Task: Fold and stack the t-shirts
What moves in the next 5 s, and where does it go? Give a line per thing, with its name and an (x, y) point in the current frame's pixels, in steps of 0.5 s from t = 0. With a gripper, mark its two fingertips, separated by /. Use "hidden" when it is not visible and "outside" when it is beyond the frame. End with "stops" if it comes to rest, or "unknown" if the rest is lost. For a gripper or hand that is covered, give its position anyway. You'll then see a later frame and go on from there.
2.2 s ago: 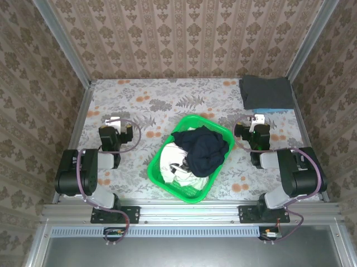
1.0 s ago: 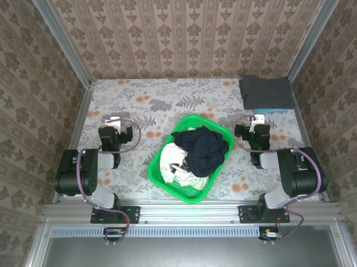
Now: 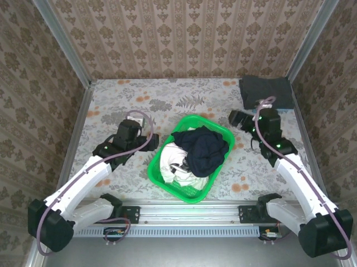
green plastic basket: (191, 159) (191, 159) (191, 159) (181, 150) (154, 128) (130, 109) (129, 108) (124, 109) (101, 106) (101, 98) (93, 97)
navy t-shirt: (202, 149) (202, 149) (202, 149) (192, 141) (161, 117) (133, 96) (132, 96) (126, 95) (104, 94) (109, 87) (100, 87)
white printed t-shirt: (183, 164) (183, 164) (183, 164) (175, 156) (152, 137) (129, 117) (129, 117) (123, 117) (100, 114) (99, 103) (92, 101)
robot's left gripper: (134, 135)/(154, 137) (129, 154)/(150, 156) (140, 162)/(154, 164) (151, 161)/(156, 162) (117, 145)/(121, 145) (99, 128)/(110, 125) (134, 109)/(153, 108) (149, 127)/(155, 127) (122, 122)/(126, 123) (122, 116)/(125, 117) (113, 115)/(117, 116)
robot's right gripper: (233, 112)/(252, 118) (227, 135)/(245, 140) (230, 137)/(249, 142) (228, 137)/(247, 141) (227, 136)/(246, 140) (222, 128)/(241, 133) (224, 127)/(242, 131) (224, 126)/(242, 130) (224, 122)/(242, 127) (223, 121)/(240, 127) (222, 119)/(240, 125)

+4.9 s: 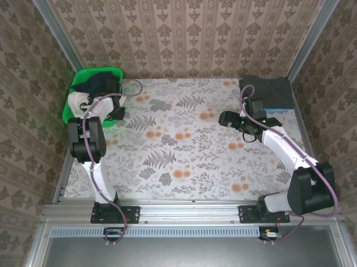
navy t-shirt: (100, 87) (100, 87) (100, 87) (101, 86) (115, 73) (151, 101) (187, 130) (187, 130) (187, 130) (186, 129) (183, 126)
robot's left gripper: (113, 115)/(117, 116) (112, 104)/(131, 108) (90, 90)/(108, 86) (103, 88)/(104, 88) (127, 55)/(129, 55) (154, 76)/(161, 77) (134, 129)/(150, 129) (146, 139)/(157, 138) (146, 133)/(159, 134) (143, 138)/(157, 139) (136, 134)/(150, 134)
robot's right gripper: (222, 119)/(240, 125) (222, 119)/(240, 124) (220, 119)/(237, 124) (219, 120)/(237, 126) (218, 120)/(234, 125) (214, 119)/(229, 122) (209, 141)/(224, 142) (213, 155)/(218, 155) (214, 135)/(227, 136) (222, 160)/(222, 160) (178, 107)/(178, 107)

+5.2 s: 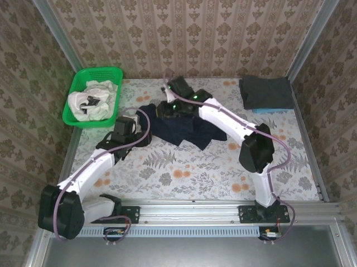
navy t-shirt: (182, 125) (181, 127) (181, 127) (181, 126) (174, 126) (164, 125) (159, 126) (156, 126) (168, 99) (157, 87) (155, 87)
robot's left gripper: (133, 135)/(147, 135) (143, 137)/(159, 138) (147, 135)/(158, 135) (160, 131)/(160, 131) (127, 95)/(127, 95) (113, 111)/(113, 111) (99, 109)/(100, 109) (99, 109)/(99, 109) (97, 61)/(97, 61) (85, 31)/(85, 31) (67, 44)/(67, 44)
robot's right gripper: (159, 113)/(163, 112) (209, 118)/(219, 121) (214, 125)/(224, 128) (218, 132)/(226, 135) (213, 122)/(221, 125) (212, 133)/(221, 136) (209, 128)/(218, 132) (208, 130)/(210, 131) (226, 68)/(227, 68) (232, 54)/(233, 54) (229, 61)/(230, 61)

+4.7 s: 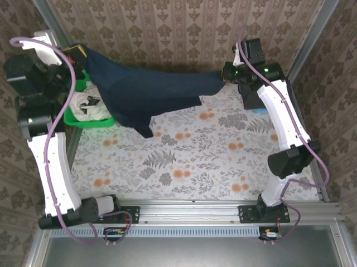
navy t-shirt: (144, 91) (162, 85) (177, 61) (179, 88) (182, 125) (184, 134) (185, 137) (187, 140) stops
robot's left gripper: (79, 47)/(80, 46) (59, 24)/(59, 24) (71, 2)/(71, 2) (87, 76)/(88, 76) (128, 153)/(130, 152) (121, 146)/(130, 142) (136, 132)/(144, 128) (132, 149)/(140, 145) (136, 116)/(145, 112) (135, 108)/(142, 105) (131, 108)/(139, 104)
robot's right gripper: (225, 73)/(226, 73) (254, 21)/(254, 21) (265, 14)/(266, 14) (250, 80)/(250, 80) (239, 154)/(246, 157) (226, 135)/(235, 138) (214, 130)/(223, 132) (208, 136)/(217, 137) (215, 131)/(225, 134) (204, 126)/(214, 128) (220, 134)/(233, 137)

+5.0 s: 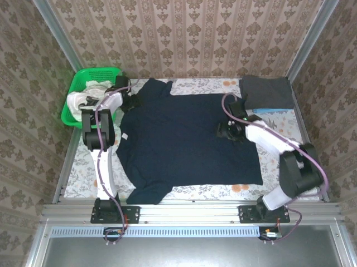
navy t-shirt: (186, 140) (186, 140) (186, 140) (186, 140) (186, 138) (186, 135) (186, 134) (185, 133) (185, 132) stops
robot's left gripper: (131, 108)/(139, 104) (133, 122)/(146, 120) (129, 184)/(140, 181) (135, 196)/(140, 194) (134, 173)/(134, 173) (128, 163)/(128, 163) (130, 161)/(130, 161) (130, 159)/(130, 159) (130, 153)/(130, 153) stops
robot's right gripper: (220, 133)/(232, 136) (248, 166)/(262, 175) (251, 171)/(261, 180) (250, 171)/(261, 180) (252, 171)/(253, 172) (249, 170)/(256, 176) (240, 176)/(249, 181) (248, 169)/(249, 169) (243, 177)/(251, 181) (238, 178)/(245, 182) (245, 168)/(246, 169)

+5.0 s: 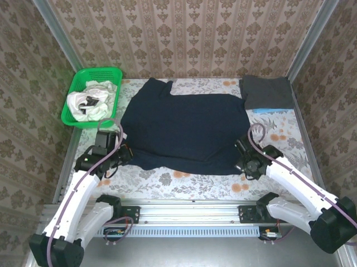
navy t-shirt: (185, 130) (185, 123) (185, 122) (185, 122) (185, 122) (183, 125) (180, 131) stops
robot's left gripper: (128, 153)/(129, 153) (135, 128)/(135, 128) (135, 124)/(142, 123) (122, 125)/(136, 122) (120, 150)/(133, 145) (127, 151)/(127, 151) (119, 162)/(121, 160) (122, 146)/(131, 142) (124, 152)/(133, 148) stops
robot's right gripper: (245, 168)/(246, 168) (240, 130)/(240, 131) (235, 122)/(242, 124) (231, 124)/(246, 127) (224, 138)/(237, 140) (230, 144)/(242, 148) (234, 155)/(244, 160) (235, 134)/(246, 138) (233, 133)/(241, 134) (238, 132)/(239, 132) (237, 136)/(245, 137)

